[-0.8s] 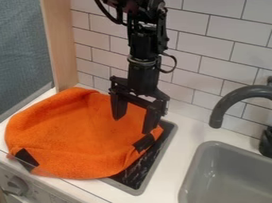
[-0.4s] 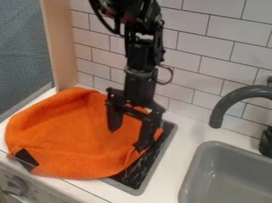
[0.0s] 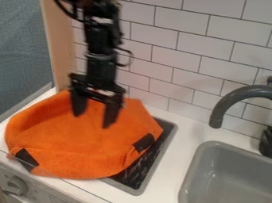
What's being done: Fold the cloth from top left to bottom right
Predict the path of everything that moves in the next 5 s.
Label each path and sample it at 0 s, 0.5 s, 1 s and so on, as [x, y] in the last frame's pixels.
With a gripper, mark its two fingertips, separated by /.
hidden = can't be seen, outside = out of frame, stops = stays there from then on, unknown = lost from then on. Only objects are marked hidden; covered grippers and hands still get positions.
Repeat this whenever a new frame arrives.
orange cloth: [82, 134] [82, 134] [82, 134] [82, 134] [82, 134] [83, 134] [81, 133] [84, 135] [84, 134] [86, 134] [90, 136]
black robot gripper: [77, 116]/[105, 128] [43, 102]/[72, 111] [27, 95]/[55, 103] [17, 94]/[43, 101] [15, 103]/[38, 108] [16, 104]/[39, 111] [17, 106]/[32, 111] [40, 113]/[46, 115] [41, 107]/[46, 109] [59, 102]/[64, 104] [93, 107]/[98, 109]

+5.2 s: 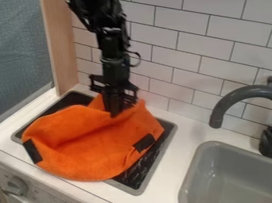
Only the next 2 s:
orange cloth: [93, 138] [99, 139] [102, 139] stops
black robot gripper: [110, 115]/[115, 117] [118, 128]/[124, 131] [121, 134]/[131, 141] [116, 130]/[135, 145] [113, 127]/[138, 148]

